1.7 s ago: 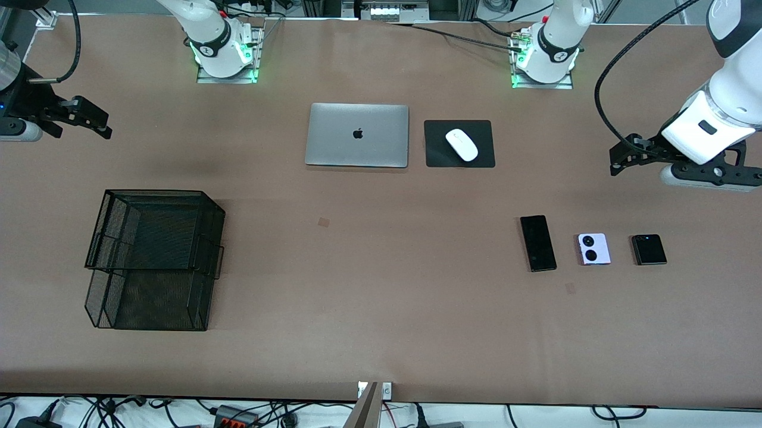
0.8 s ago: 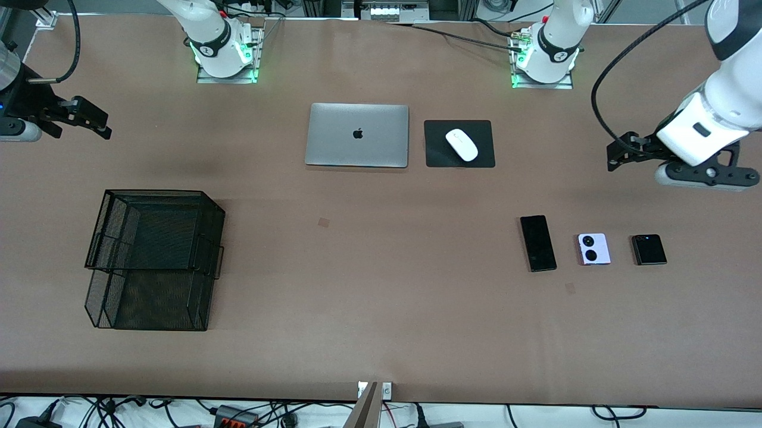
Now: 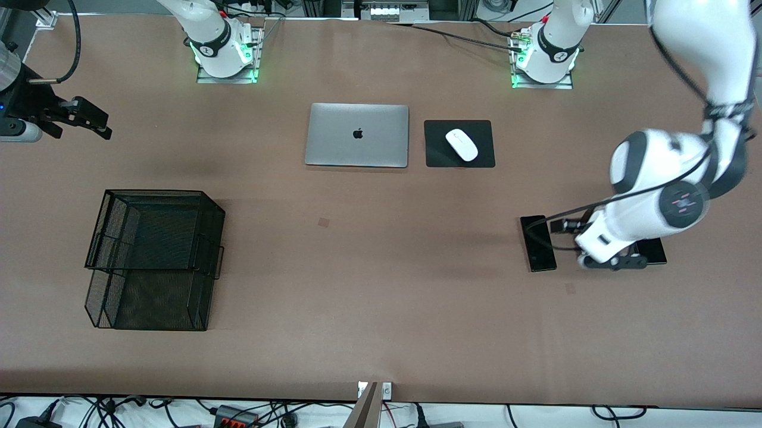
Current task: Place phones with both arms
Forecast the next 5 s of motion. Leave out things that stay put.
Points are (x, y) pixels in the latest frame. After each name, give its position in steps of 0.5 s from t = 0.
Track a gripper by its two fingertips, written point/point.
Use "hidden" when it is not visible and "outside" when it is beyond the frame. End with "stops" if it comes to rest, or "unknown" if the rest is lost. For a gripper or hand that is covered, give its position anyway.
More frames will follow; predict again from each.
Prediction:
long black smartphone: (538, 243) (538, 243) (538, 243) (538, 243) (516, 238) (454, 226) (398, 221) (386, 224) stops
robot's left gripper: (554, 232)/(590, 232) (527, 256)/(559, 256) (524, 252)/(555, 253) (524, 248)/(553, 248) (516, 250)/(540, 248) (439, 229)/(465, 233) (377, 225)/(402, 230) (375, 225)/(405, 231) (491, 243)/(526, 241) (580, 249)/(616, 250) (578, 250)/(610, 253)
robot's right gripper: (62, 135)/(107, 136) (63, 136)/(108, 138) (63, 138)/(108, 139) (73, 153)/(116, 153) (90, 163)/(134, 162) (88, 168)/(131, 167) (93, 172)/(135, 171) (98, 180)/(140, 178) (145, 195)/(187, 188) (244, 216)/(279, 203) (314, 226)/(346, 218)

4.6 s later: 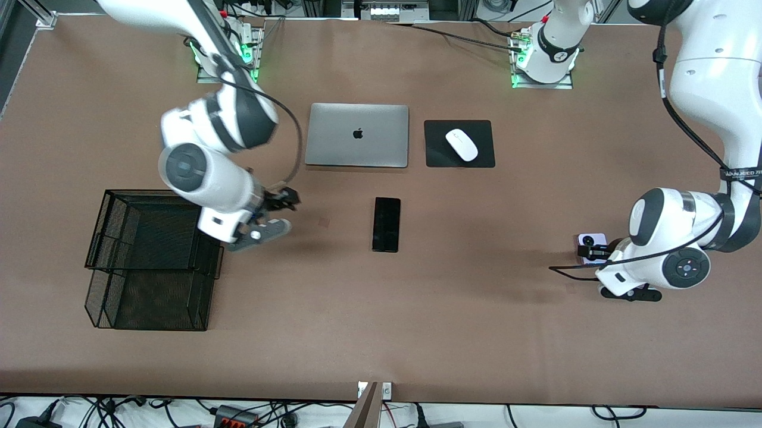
long black smartphone: (386, 225) (386, 225) (386, 225) (386, 225) (385, 225) (385, 226) (356, 229) (282, 238) (214, 228) (177, 216) (172, 224)
lavender flip phone: (594, 248) (594, 248) (594, 248) (594, 248) (577, 246) (559, 244) (534, 238) (497, 227) hidden hidden (395, 209)
robot's left gripper: (584, 250)/(619, 252) (578, 250)/(610, 253) (577, 248)/(609, 251) (577, 246)/(605, 249) (574, 247)/(601, 250) (546, 242)/(574, 249) (534, 239)/(562, 246) (513, 234)/(541, 241) (419, 216)/(446, 222) (378, 202)/(403, 207) (395, 212)/(426, 215)
robot's right gripper: (258, 222)/(292, 209) (321, 226)/(354, 219) (352, 224)/(384, 222) (370, 219)/(400, 218) (372, 219)/(402, 219) (372, 222)/(398, 221) (364, 227)/(390, 226) (280, 236)/(311, 237) (190, 224)/(222, 223) (156, 204)/(187, 205) (161, 219)/(191, 220)

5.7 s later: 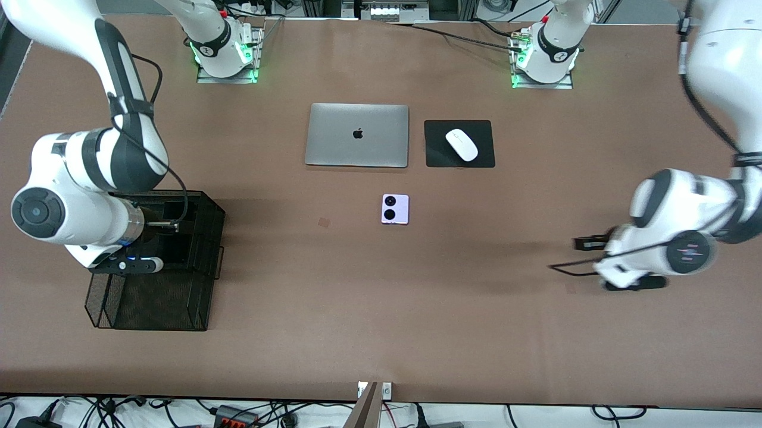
lavender flip phone: (395, 209) (395, 209) (395, 209) hidden hidden hidden hidden hidden (239, 254) (191, 245) (134, 235)
small black flip phone: hidden (649, 248) (649, 248) (649, 248) (649, 248) (649, 248) (649, 248) (642, 249) (580, 245) (475, 229) (381, 213)
robot's left gripper: (581, 241)/(617, 238) (629, 249)/(666, 250) (631, 248)/(664, 251) (630, 247)/(662, 250) (631, 248)/(663, 250) (631, 249)/(664, 251) (631, 249)/(662, 251) (630, 250)/(657, 253) (581, 244)/(607, 254) (445, 222)/(471, 230) (365, 210)/(389, 214)
robot's right gripper: (151, 230)/(188, 230) (245, 243)/(281, 241) (319, 228)/(352, 229) (361, 213)/(393, 214) (380, 213)/(410, 214) (382, 212)/(412, 212) (379, 212)/(408, 212) (370, 216)/(397, 217) (267, 246)/(299, 250) (151, 246)/(184, 248) (120, 233)/(152, 235)

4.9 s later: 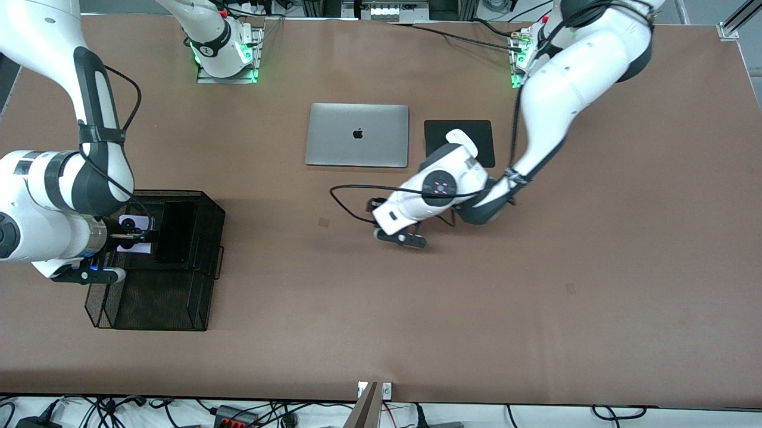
robot's left gripper: (374, 212)/(399, 217) (361, 212)/(389, 217) (397, 220)/(429, 223) (508, 211)/(550, 213) (592, 199)/(636, 204) (630, 165)/(676, 168) (624, 162)/(671, 166) (628, 166)/(676, 171) (647, 172)/(699, 176) (652, 176)/(704, 180) (655, 176)/(708, 180)
robot's right gripper: (121, 234)/(153, 236) (117, 236)/(148, 237) (119, 248)/(157, 247) (214, 254)/(250, 245) (298, 242)/(332, 235) (340, 226)/(371, 224) (358, 218)/(389, 218) (361, 215)/(391, 215) (361, 217)/(388, 217) (353, 230)/(379, 231) (264, 262)/(294, 269)

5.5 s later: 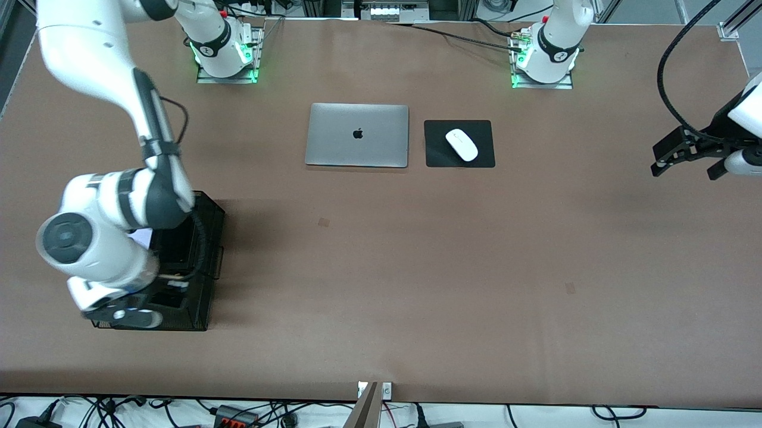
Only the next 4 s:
small black flip phone: (169, 292) (143, 298) (147, 294) (150, 290) stops
robot's right gripper: (155, 289)/(186, 294) (125, 298)/(155, 302) (137, 293)/(165, 296) (135, 289)/(168, 289) (93, 292)/(134, 294) (59, 236)/(105, 241) (32, 202)/(81, 205) (37, 186)/(84, 188) (49, 158)/(95, 160)

